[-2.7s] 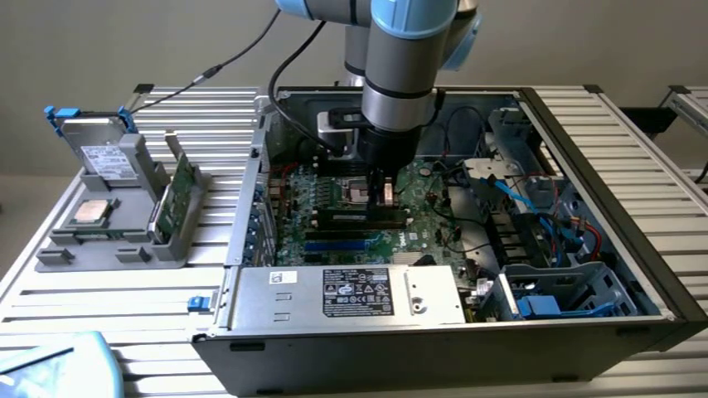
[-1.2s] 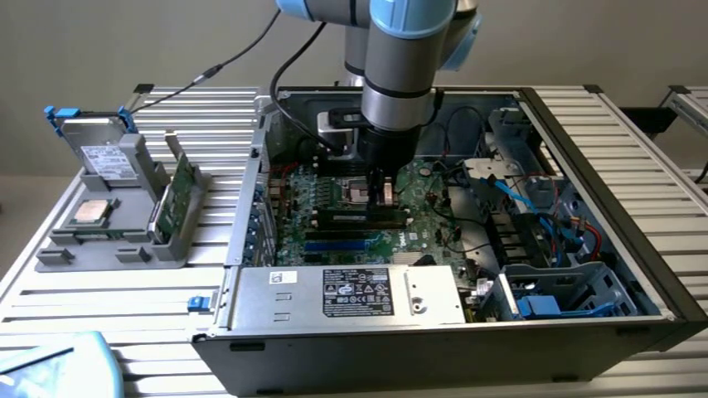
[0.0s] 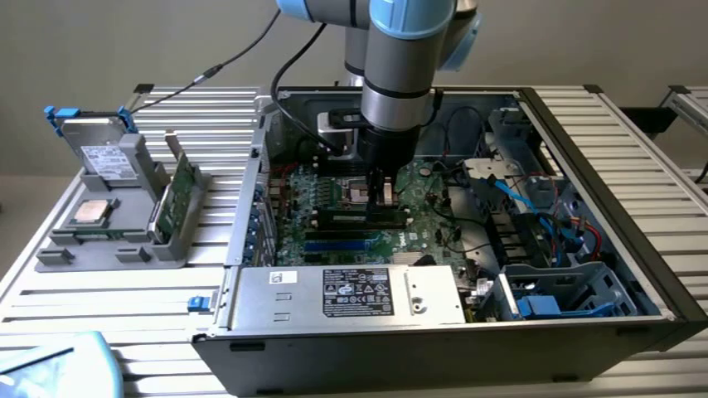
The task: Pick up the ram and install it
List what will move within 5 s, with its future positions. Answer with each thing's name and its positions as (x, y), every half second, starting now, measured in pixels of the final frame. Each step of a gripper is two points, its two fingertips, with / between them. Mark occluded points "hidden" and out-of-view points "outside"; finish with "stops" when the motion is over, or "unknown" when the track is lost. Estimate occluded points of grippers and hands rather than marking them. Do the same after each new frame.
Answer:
gripper: (373, 216)/(373, 218) (373, 217)/(373, 218) (373, 217)/(373, 218) (373, 217)/(373, 218) (373, 217)/(373, 218) (373, 217)/(373, 218) (373, 217)/(373, 218) (373, 216)/(373, 218) (372, 212)/(374, 223) (370, 207)/(373, 224) (366, 200)/(369, 217)

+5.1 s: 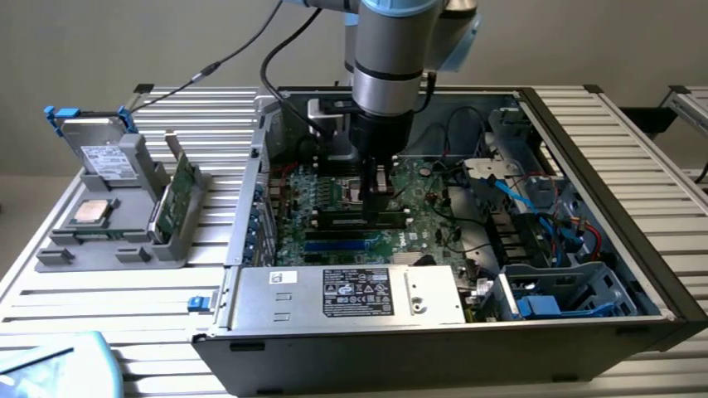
gripper: (366, 199)/(369, 216) (365, 196)/(368, 213) (365, 198)/(368, 212) (366, 203)/(367, 207) (367, 205)/(367, 205) (367, 205)/(367, 205) (367, 205)/(367, 205) (370, 205)/(370, 205) (380, 206)/(380, 206) (389, 207)/(389, 207) (388, 210)/(388, 210)

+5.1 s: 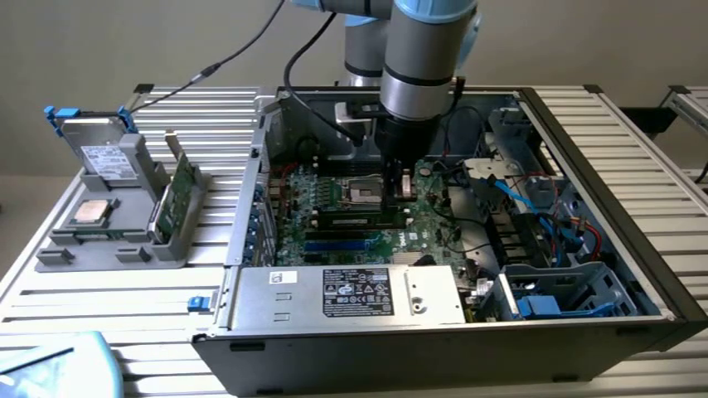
gripper: (388, 210)/(388, 211) (388, 211)/(388, 211) (388, 214)/(388, 214) (387, 215)/(387, 215) (386, 211)/(386, 211) (376, 211)/(376, 211) (366, 211)/(366, 211) (362, 211)/(362, 212) stops

